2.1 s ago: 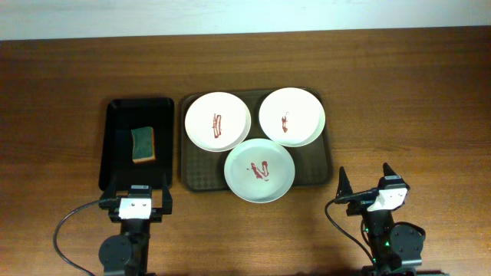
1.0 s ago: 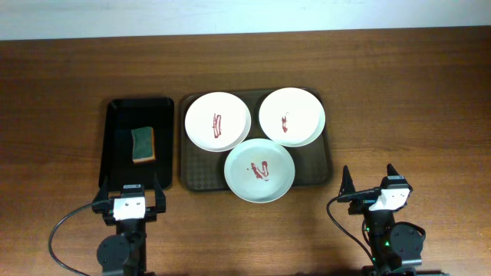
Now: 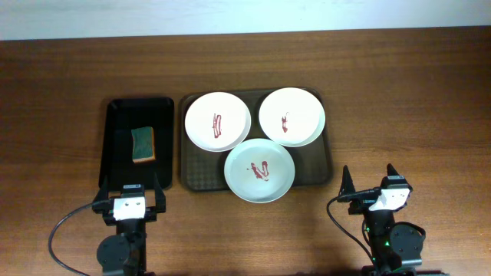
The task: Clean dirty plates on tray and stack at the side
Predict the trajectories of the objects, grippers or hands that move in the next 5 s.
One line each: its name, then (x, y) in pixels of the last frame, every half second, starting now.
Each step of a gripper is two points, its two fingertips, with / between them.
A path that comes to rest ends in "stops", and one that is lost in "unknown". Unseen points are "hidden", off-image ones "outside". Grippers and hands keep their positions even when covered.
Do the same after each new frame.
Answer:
robot's left gripper: (105, 178)/(149, 175) (105, 178)/(149, 175) (105, 178)/(150, 174) (103, 180)/(148, 175) (104, 160)/(149, 159) (125, 150)/(167, 154) (121, 151)/(163, 153) (113, 141)/(154, 134) (119, 126)/(154, 120) (130, 140)/(151, 136) (138, 139)/(144, 138)
robot's right gripper: (346, 168)/(387, 166) (346, 168)/(387, 166) (347, 168)/(386, 166) (348, 167)/(388, 168) (352, 151)/(394, 153) (344, 155)/(384, 157) (344, 150)/(384, 151) (337, 152)/(375, 154) (332, 150)/(370, 151) stops

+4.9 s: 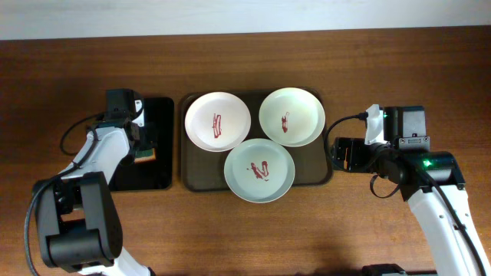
green and orange sponge: (144, 145) (144, 146) (144, 141) (148, 153) (147, 154) (146, 153) (143, 152) (143, 159) (140, 151) (146, 162) (132, 111)
pale blue plate: (259, 170) (259, 170) (259, 170) (259, 170) (259, 170) (259, 170) (258, 172) (255, 176) (255, 179) (254, 173) (254, 173)
robot's left gripper: (139, 139)/(143, 138) (142, 142)/(142, 142) (142, 132)/(142, 132) (147, 147)/(147, 147) (143, 144)/(143, 144) (145, 150)/(145, 150) (143, 147)/(143, 147) (143, 153)/(143, 153) (138, 142)/(138, 142) (144, 154)/(144, 154) (123, 100)/(123, 100)
robot's right gripper: (331, 151)/(368, 153) (331, 151)/(368, 153) (330, 140)/(367, 141) (308, 157)/(334, 155) (295, 165)/(310, 163) (293, 167)/(303, 165) (292, 168)/(296, 168) (289, 170)/(290, 170) (286, 172)/(286, 172) (285, 166)/(285, 166) (284, 165)/(285, 165)

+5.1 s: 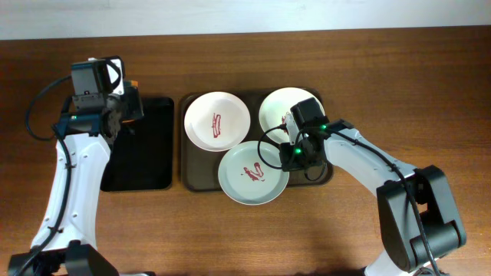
green and orange sponge: (130, 100) (130, 97) (147, 133) (170, 148) (166, 138) (205, 137) (248, 144) (263, 165) (261, 171) (259, 166) (256, 162)
robot's left gripper: (122, 96)/(122, 96) (122, 93)/(122, 93) (142, 121)/(142, 121) (172, 141)/(172, 141) (165, 128)/(165, 128) (186, 111)/(186, 111) (252, 140)/(252, 140) (264, 157)/(264, 157) (259, 167)/(259, 167) (243, 160)/(243, 160) (261, 158)/(261, 158)

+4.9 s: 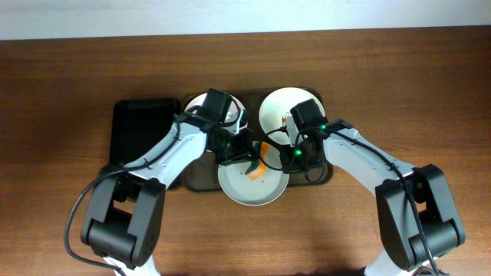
green and orange sponge: (258, 161) (251, 164) (245, 168) (235, 168) (231, 137) hidden (161, 143) stops
robot's left gripper: (257, 155)/(257, 155) (262, 169)/(262, 169) (249, 167)/(249, 167) (231, 163)/(231, 163) (228, 131)/(228, 131) (171, 126)/(171, 126) (152, 136)/(152, 136) (142, 131)/(167, 133) (161, 136)/(162, 136) (150, 139)/(170, 141) (161, 143)/(161, 143)

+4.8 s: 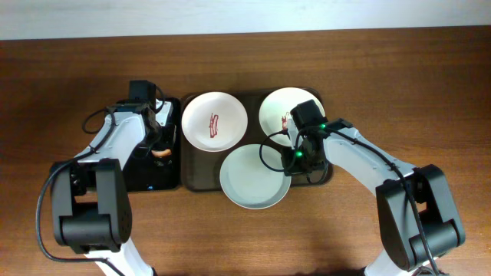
pale blue plate: (255, 176) (255, 176) (255, 176) (261, 165) (265, 153) (268, 141) (270, 129) (281, 121) (283, 117) (310, 107) (381, 104)
robot's left gripper: (161, 142)/(162, 142) (145, 128)/(169, 130) (162, 135)/(162, 135) (139, 139)/(174, 138) stops
robot's right gripper: (288, 171)/(288, 171) (288, 172)/(288, 172) (288, 172)/(288, 172) (289, 163)/(289, 163) (301, 125)/(301, 125) (301, 117)/(301, 117) (300, 114)/(300, 114) (308, 99)/(308, 99) (297, 95)/(297, 95) (326, 89)/(326, 89) (421, 112)/(421, 112)

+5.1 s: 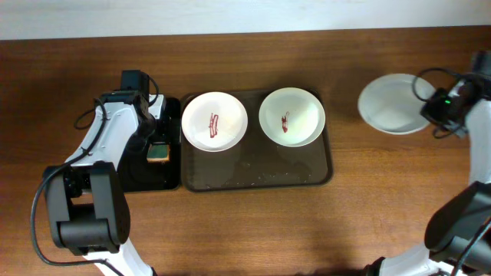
pale blue plate: (397, 103) (400, 118) (391, 131) stops
pinkish white plate: (215, 121) (215, 121) (215, 121) (215, 121) (215, 121) (217, 130) (220, 140) (223, 150) stops
robot's left gripper: (142, 140)/(176, 138) (142, 140)/(176, 138) (142, 140)/(176, 138) (142, 140)/(176, 138) (142, 140)/(176, 138) (142, 140)/(176, 138) (142, 140)/(176, 138) (142, 140)/(176, 138) (143, 135)/(175, 133) (143, 137)/(171, 136) (157, 143)/(157, 143)
robot's right gripper: (434, 119)/(434, 119) (433, 132)/(433, 132) (410, 128)/(425, 139) (364, 116)/(392, 133) (292, 114)/(309, 113) (239, 134)/(254, 130) (241, 135)/(249, 134) (254, 149)/(254, 149) stops

